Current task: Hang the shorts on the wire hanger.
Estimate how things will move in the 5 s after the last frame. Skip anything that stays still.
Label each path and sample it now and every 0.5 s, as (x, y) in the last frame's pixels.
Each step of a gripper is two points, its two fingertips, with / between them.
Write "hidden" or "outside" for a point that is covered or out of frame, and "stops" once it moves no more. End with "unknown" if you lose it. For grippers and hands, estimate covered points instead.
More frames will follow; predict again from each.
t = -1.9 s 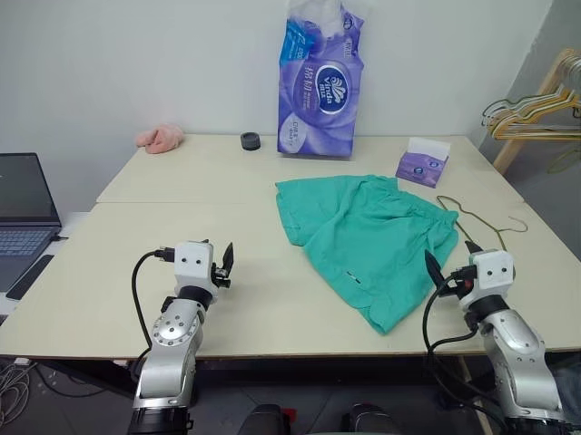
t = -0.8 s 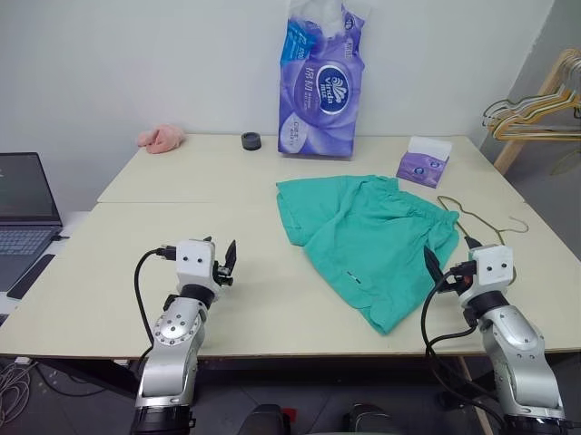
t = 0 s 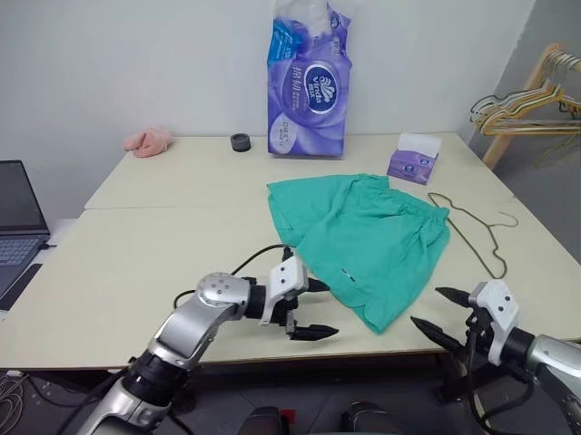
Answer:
green shorts: (361, 238) (355, 238) (354, 237) (342, 228) (328, 223) (321, 222) (318, 223) (315, 241) (319, 269) (327, 284) (331, 293)
olive green wire hanger: (478, 228) (471, 226) (469, 226) (458, 223) (458, 223) (458, 223) (458, 223) (464, 225) (472, 226) stops
left gripper: (330, 288)/(340, 331) (352, 294)/(360, 334) (364, 300)/(366, 317) (331, 277)/(331, 284) (290, 259)/(290, 266) (275, 252)/(275, 260) (268, 255)/(268, 262) (245, 286)/(245, 293) (235, 323)/(232, 332) (246, 340)/(237, 352) (258, 325)/(248, 352)
right gripper: (409, 316)/(435, 288) (421, 330)/(444, 299) (436, 320)/(462, 290) (442, 285)/(466, 255) (430, 259)/(440, 226) (403, 245)/(403, 213) (394, 240)/(394, 226) (400, 264)/(401, 260) (416, 304)/(415, 297) (422, 328)/(419, 315) (430, 331)/(427, 305)

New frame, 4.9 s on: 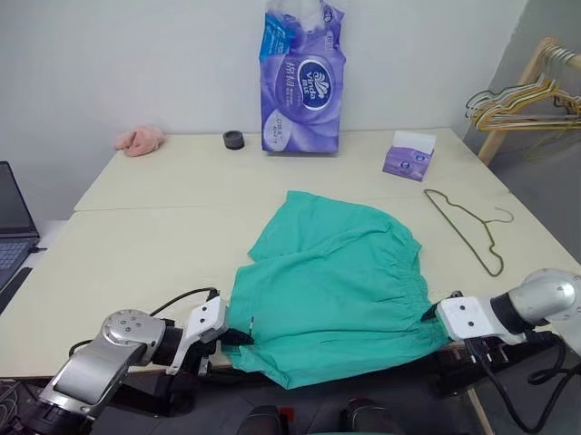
green shorts: (331, 293) (331, 295) (325, 296) stops
olive green wire hanger: (474, 226) (473, 225) (464, 220) (456, 216) (443, 222) (442, 222) (452, 199) (381, 193) (340, 188) (322, 195) (314, 200)
left gripper: (255, 342)/(241, 367) (269, 259)/(276, 293) (289, 223)/(300, 263) (303, 221)/(310, 266) (304, 225)/(311, 271) (304, 220)/(314, 265) (283, 179)/(304, 213) (263, 179)/(282, 207) (261, 204)/(275, 229) (270, 230)/(280, 251) (276, 247)/(281, 258)
right gripper: (428, 347)/(420, 320) (436, 266)/(455, 247) (455, 238)/(483, 227) (469, 249)/(495, 243) (470, 254)/(485, 251) (475, 251)/(482, 249) (490, 240)/(494, 230) (439, 205)/(441, 200) (404, 181)/(406, 177) (387, 181)/(389, 177) (379, 183)/(381, 178)

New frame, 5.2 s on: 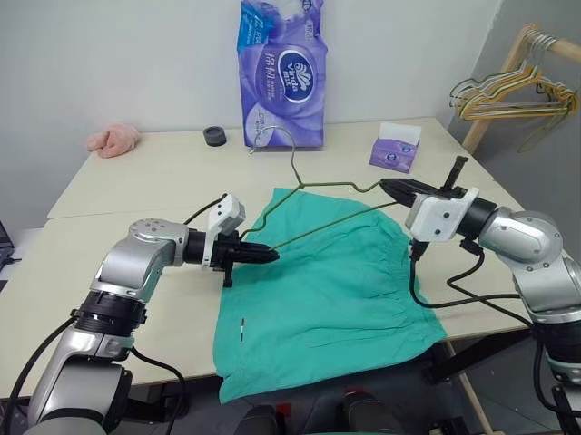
green shorts: (320, 295) (320, 295) (320, 295) (320, 295) (320, 295) (320, 295) (323, 295) (327, 292) (307, 297) stops
olive green wire hanger: (314, 202) (305, 210) (313, 232) (320, 243) (321, 245) (324, 245) (333, 235) (414, 228) (487, 280) (465, 270) (453, 269)
left gripper: (277, 252)/(280, 256) (270, 255)/(272, 259) (271, 264)/(273, 270) (274, 268)/(276, 275) (274, 267)/(276, 274) (285, 259)/(287, 276) (286, 224)/(294, 262) (269, 198)/(285, 229) (310, 227)/(316, 265) (299, 224)/(299, 264) (299, 227)/(299, 267)
right gripper: (379, 184)/(380, 179) (394, 237)/(409, 197) (382, 250)/(392, 219) (366, 266)/(371, 245) (365, 271)/(368, 266) (368, 268)/(370, 263) (376, 264)/(379, 259) (438, 277)/(441, 274) (492, 353)/(496, 351) (470, 337)/(473, 334) (460, 335)/(463, 331)

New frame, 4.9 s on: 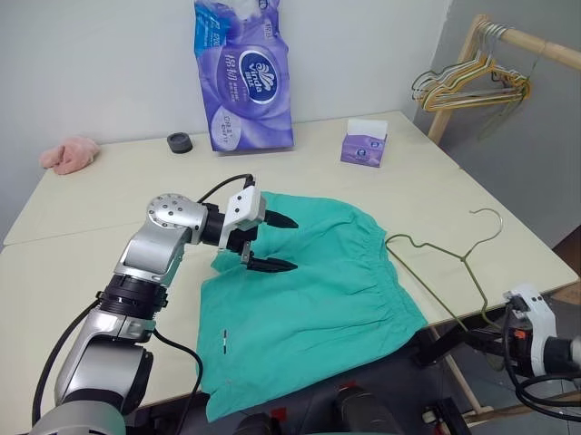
green shorts: (303, 298) (305, 295) (304, 295) (303, 295) (304, 295) (304, 295) (303, 293) (302, 291) (302, 286) (299, 283) (294, 290)
olive green wire hanger: (455, 270) (448, 266) (445, 262) (441, 257) (428, 258) (417, 258) (405, 247) (399, 239) (394, 217) (379, 204) (357, 220)
left gripper: (299, 227)/(299, 267) (298, 227)/(298, 266) (296, 227)/(296, 266) (295, 227)/(295, 266) (297, 224)/(297, 263) (298, 220)/(300, 260) (298, 215)/(302, 254) (295, 204)/(301, 241) (287, 181)/(298, 216) (284, 165)/(298, 198) (287, 198)/(297, 220)
right gripper: (461, 335)/(464, 332) (458, 332)/(460, 328) (458, 330)/(460, 326) (458, 327)/(460, 324) (441, 323)/(444, 320) (427, 318)/(429, 315) (412, 304)/(414, 301) (406, 295)/(407, 292) (403, 273)/(405, 270) (396, 259)/(398, 256) (388, 265)/(390, 261)

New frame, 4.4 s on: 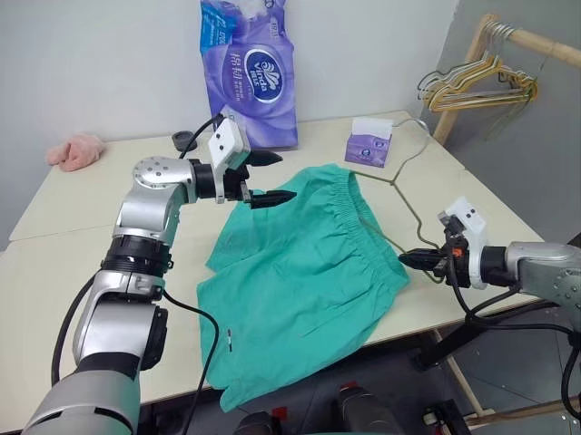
green shorts: (300, 282) (295, 288) (290, 295) (286, 300) (287, 301) (287, 300) (287, 299) (289, 299) (293, 300) (287, 301) (286, 300)
olive green wire hanger: (383, 201) (361, 217) (340, 232) (321, 245) (322, 248) (320, 247) (319, 245) (316, 245) (310, 246) (300, 247) (304, 247)
left gripper: (283, 159)/(298, 194) (286, 192)/(297, 216) (290, 225)/(296, 238) (292, 250)/(295, 254) (292, 254)/(293, 257) (289, 251)/(291, 255) (289, 250)/(290, 253) (285, 250)/(287, 253) (278, 251)/(280, 255) (269, 248)/(271, 252) (273, 248)/(275, 252)
right gripper: (398, 258)/(399, 256) (390, 264)/(391, 260) (381, 269)/(383, 265) (374, 272)/(377, 266) (423, 263)/(435, 228) (394, 287)/(419, 265) (381, 293)/(396, 284) (388, 286)/(393, 283) (401, 279)/(405, 275) (421, 263)/(424, 259) (403, 274)/(414, 265)

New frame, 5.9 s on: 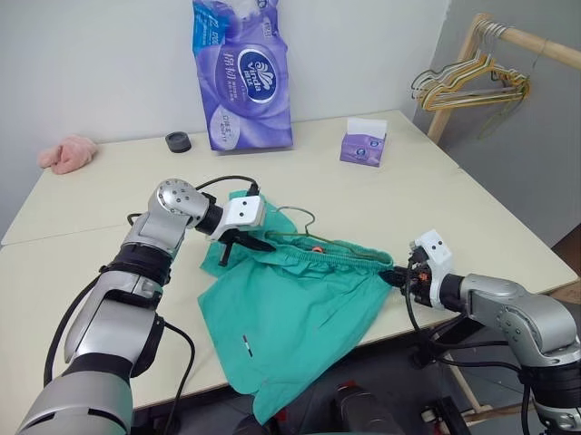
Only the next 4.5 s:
green shorts: (288, 300) (294, 298) (300, 294) (311, 289) (315, 290) (318, 292) (319, 293) (318, 291) (320, 290) (323, 289)
olive green wire hanger: (306, 245) (306, 241) (308, 242) (316, 241) (320, 245) (323, 248) (322, 247) (320, 239) (327, 233) (336, 228)
left gripper: (275, 247)/(277, 251) (275, 245)/(277, 248) (276, 242)/(278, 246) (285, 242)/(287, 246) (290, 245)/(291, 248) (293, 247)/(295, 251) (293, 249)/(295, 253) (292, 241)/(295, 249) (284, 233)/(287, 240) (274, 225)/(277, 230)
right gripper: (378, 274)/(381, 271) (390, 262)/(393, 259) (384, 256)/(387, 252) (365, 250)/(369, 239) (373, 264)/(383, 240) (378, 277)/(389, 244) (373, 272)/(379, 255) (375, 270)/(378, 262) (380, 269)/(383, 262) (386, 267)/(389, 261)

